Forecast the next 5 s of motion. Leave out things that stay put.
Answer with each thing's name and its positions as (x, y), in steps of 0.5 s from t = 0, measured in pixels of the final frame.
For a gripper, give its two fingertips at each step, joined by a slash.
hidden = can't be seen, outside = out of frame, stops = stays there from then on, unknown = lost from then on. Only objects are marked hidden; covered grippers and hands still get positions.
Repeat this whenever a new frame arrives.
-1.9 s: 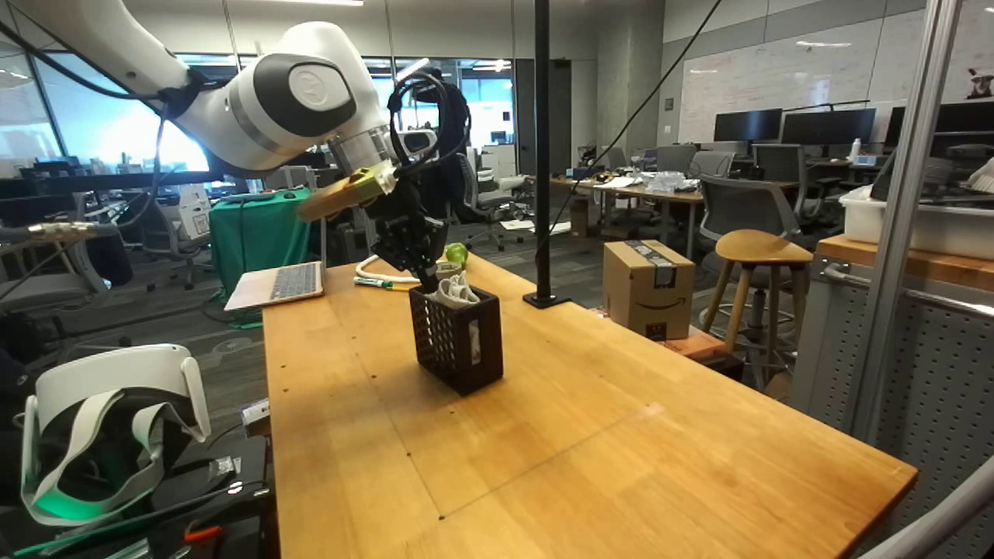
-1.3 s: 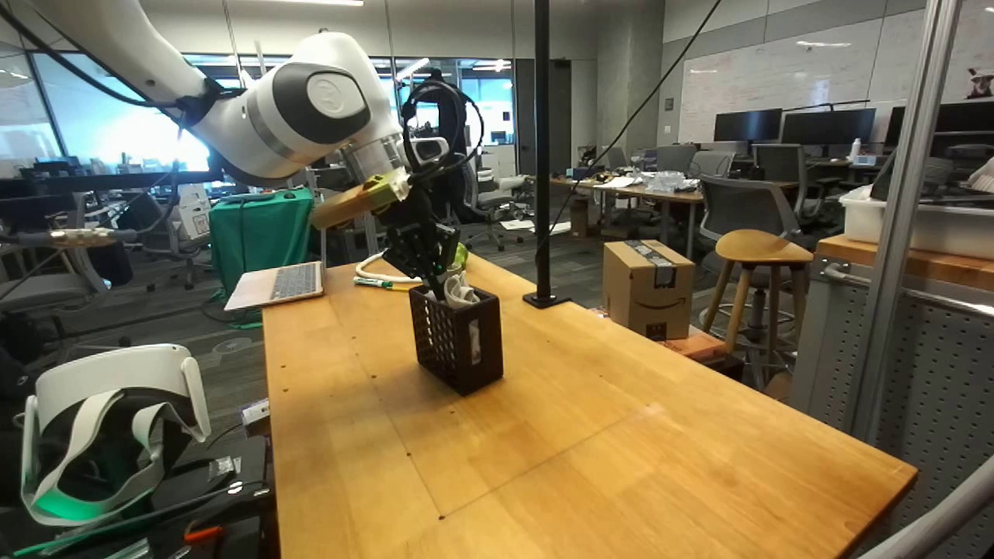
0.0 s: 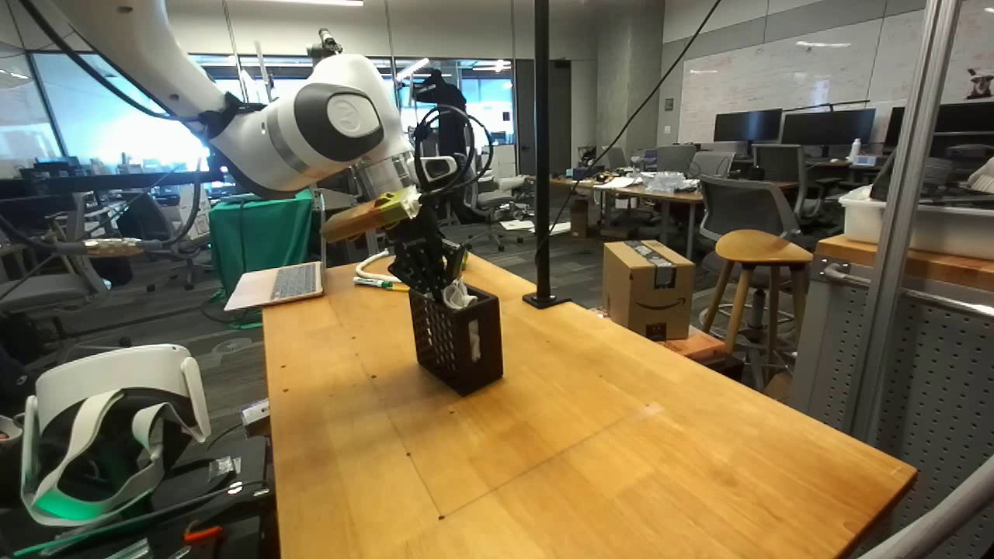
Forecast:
black perforated basket: (457, 337) (455, 337) (456, 337) (456, 337) (454, 339) (451, 341) (448, 334) (437, 298) (404, 305) (378, 334) (380, 339)
white cloth: (458, 318) (458, 318) (460, 320) (461, 323) (460, 328) (459, 333) (456, 328) (443, 292) (411, 299) (387, 327) (388, 332)
gripper: (450, 310)/(447, 311) (440, 310)/(438, 311) (448, 315)/(446, 315) (458, 325)/(456, 325) (456, 364)/(454, 363) (456, 369)/(453, 369) (457, 352)/(454, 352) (453, 305)/(451, 305) (420, 311)/(418, 311) (391, 347)/(388, 348) (394, 350)/(391, 350)

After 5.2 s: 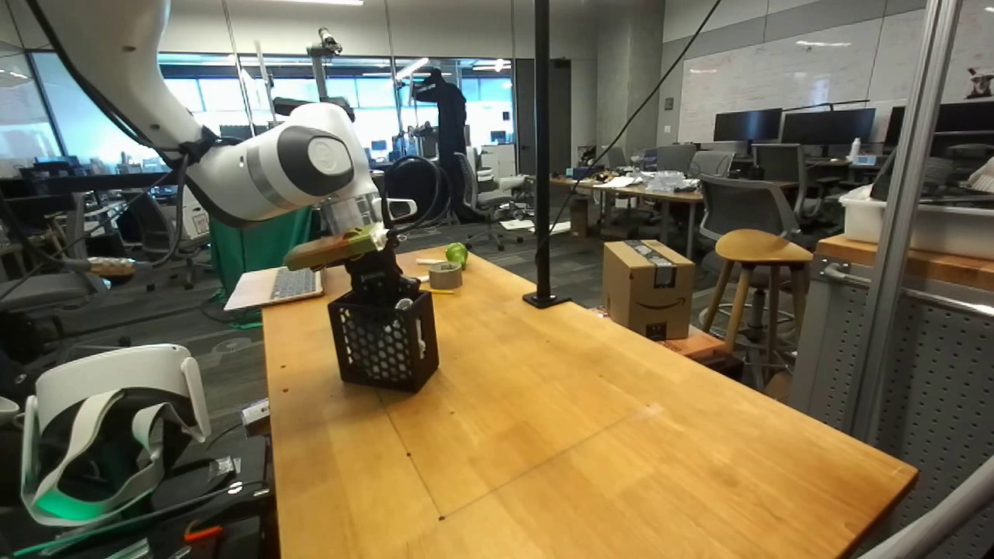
gripper: (401, 342)/(398, 343) (423, 304)/(421, 304) (433, 269)/(430, 270) (446, 277)/(444, 278) (445, 291)/(443, 292) (437, 297)/(435, 298) (423, 298)/(421, 299) (419, 310)/(416, 312) (414, 322)/(411, 323) (405, 331)/(402, 332) (403, 336)/(400, 336)

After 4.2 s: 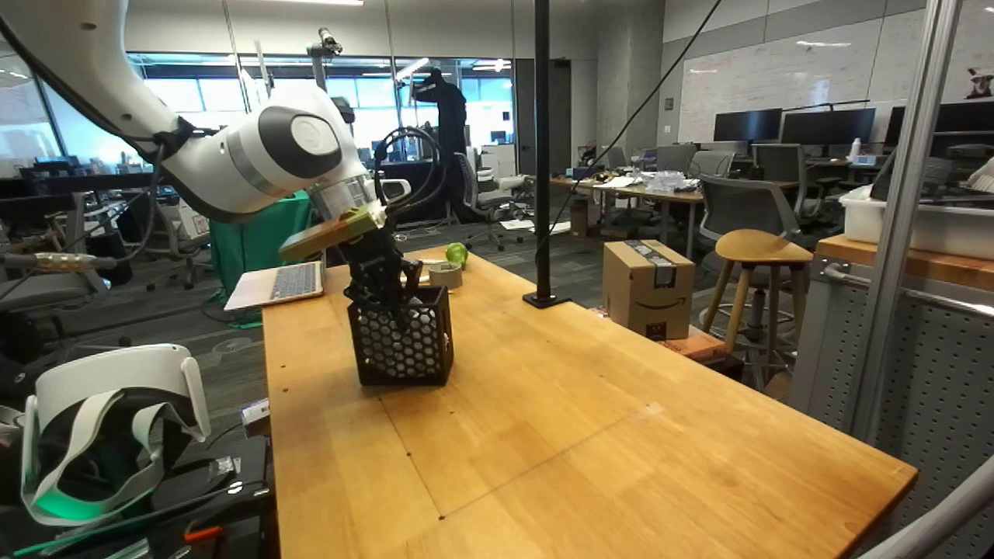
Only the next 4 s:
black perforated basket: (401, 335) (401, 334) (401, 333) (401, 332) (412, 333) (421, 335) stops
gripper: (409, 328)/(406, 329) (403, 332)/(401, 333) (405, 340)/(402, 340) (412, 346)/(409, 346) (420, 344)/(417, 344) (434, 312)/(432, 312) (448, 266)/(445, 267) (453, 254)/(434, 257) (452, 255)/(434, 258)

